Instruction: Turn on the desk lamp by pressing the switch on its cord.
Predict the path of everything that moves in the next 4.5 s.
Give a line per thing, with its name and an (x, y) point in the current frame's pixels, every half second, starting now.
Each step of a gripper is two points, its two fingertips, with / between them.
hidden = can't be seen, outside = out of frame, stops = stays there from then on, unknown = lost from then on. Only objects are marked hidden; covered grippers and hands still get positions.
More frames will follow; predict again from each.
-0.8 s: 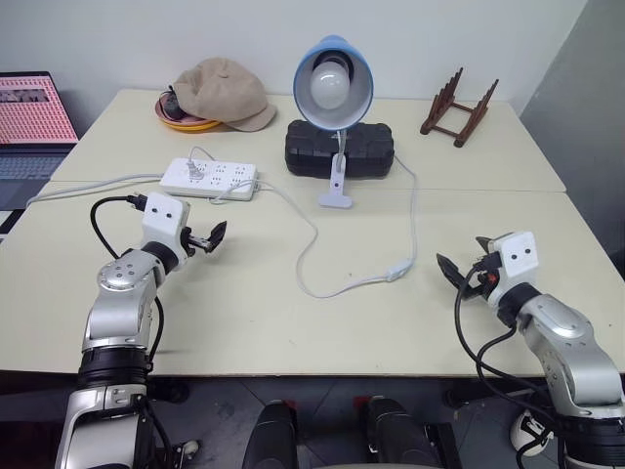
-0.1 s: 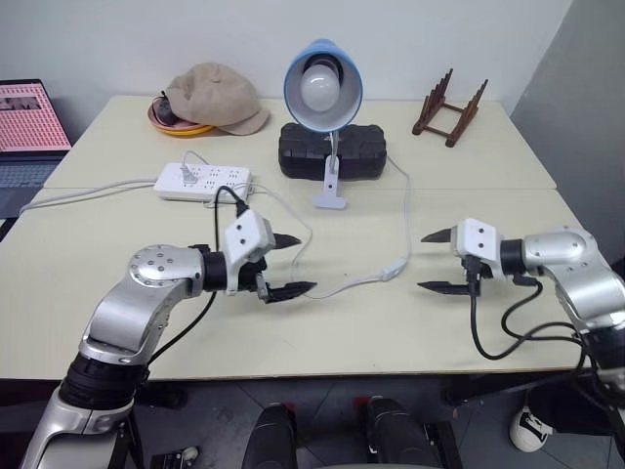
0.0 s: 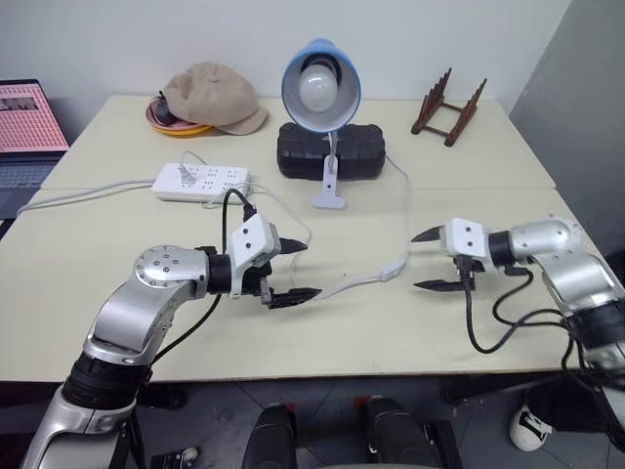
white inline cord switch: (393, 270) (394, 269) (387, 253) (372, 245) (365, 248) (364, 253) (364, 251) (361, 243) (367, 253) (372, 260)
left gripper: (309, 247)/(322, 290) (315, 257)/(328, 303) (317, 256)/(333, 298) (334, 251)/(350, 277) (349, 244)/(363, 261) (353, 244)/(366, 257) (358, 249)/(363, 253) (332, 263)/(343, 278) (300, 251)/(317, 281) (273, 238)/(295, 277)
right gripper: (410, 240)/(413, 284) (394, 252)/(405, 287) (393, 245)/(394, 264) (383, 243)/(379, 255) (378, 248)/(373, 260) (376, 252)/(371, 264) (376, 251)/(371, 264) (374, 244)/(368, 256) (376, 247)/(374, 265) (394, 237)/(390, 268)

